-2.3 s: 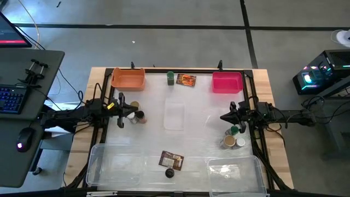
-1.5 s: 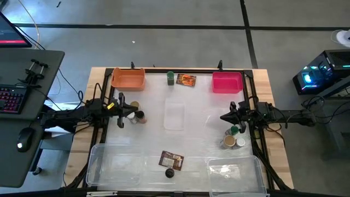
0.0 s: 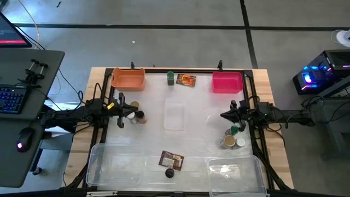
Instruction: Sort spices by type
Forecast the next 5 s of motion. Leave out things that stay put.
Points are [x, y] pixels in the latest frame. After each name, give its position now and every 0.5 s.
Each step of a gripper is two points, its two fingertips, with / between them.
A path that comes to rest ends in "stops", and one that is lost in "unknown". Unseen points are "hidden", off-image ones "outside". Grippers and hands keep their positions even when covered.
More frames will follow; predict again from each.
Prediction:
green-capped spice jar: [232, 131] [232, 131] [232, 131] [232, 131] [232, 131] [232, 131] hidden [240, 126] stops
robot's right gripper: [220, 113]/[220, 113] [234, 92]/[233, 92] [234, 120]/[239, 115] [233, 130]/[242, 127] [233, 130]/[241, 129] [231, 130]/[239, 129] [231, 128]/[238, 124] [233, 124]/[238, 118] [237, 129]/[237, 121] [235, 130]/[235, 122] [236, 125]/[236, 121]

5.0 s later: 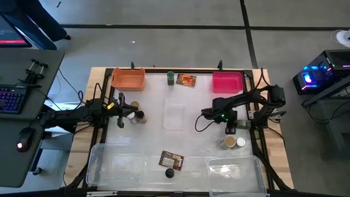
green-capped spice jar: [241, 124] [237, 122] [236, 122] [236, 122] [236, 122] [234, 120] [224, 107] [232, 80] [234, 78] hidden hidden
robot's right gripper: [236, 125]/[236, 121] [233, 122]/[233, 121] [232, 122]/[233, 115] [229, 126]/[229, 117] [230, 128]/[229, 119] [230, 127]/[230, 121] [213, 106]/[215, 100] [229, 76]/[236, 77] [231, 72]/[237, 73] [227, 74]/[233, 75] [226, 73]/[234, 75]

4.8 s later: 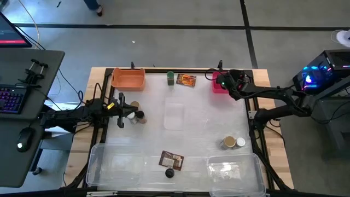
robot's right gripper: [226, 73]/[234, 75] [226, 73]/[234, 75] [228, 69]/[236, 70] [203, 78]/[208, 76] [222, 125]/[229, 120] [226, 141]/[233, 134] [226, 143]/[232, 136] [225, 146]/[231, 136] [222, 148]/[231, 136] [226, 147]/[233, 134] [227, 148]/[232, 134]

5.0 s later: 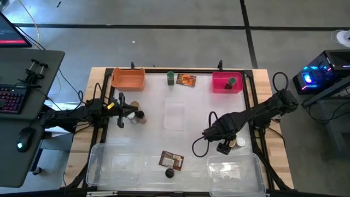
gold-lidded spice jar: [227, 142] [228, 143] [228, 141] [228, 139] [223, 149] [224, 164] [245, 178] hidden [183, 131] [174, 123] [181, 113]
robot's right gripper: [227, 148]/[232, 134] [228, 149]/[233, 136] [227, 147]/[232, 137] [230, 139]/[233, 129] [214, 136]/[220, 127] [232, 168]/[236, 159] [251, 183]/[254, 171] [226, 172]/[230, 160] [188, 136]/[190, 121] [180, 125]/[173, 121] [185, 118]/[185, 105]

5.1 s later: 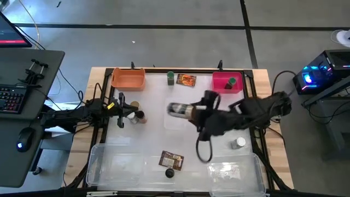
gold-lidded spice jar: [182, 111] [217, 169] hidden hidden hidden hidden hidden hidden hidden hidden hidden
robot's right gripper: [190, 120]/[192, 107] [226, 172]/[227, 159] [244, 180]/[248, 168] [239, 180]/[243, 169] [235, 185]/[242, 175] [230, 186]/[241, 182] [223, 179]/[234, 176] [223, 181]/[235, 179] [222, 183]/[234, 181] [223, 182]/[236, 178] [228, 190]/[242, 184]

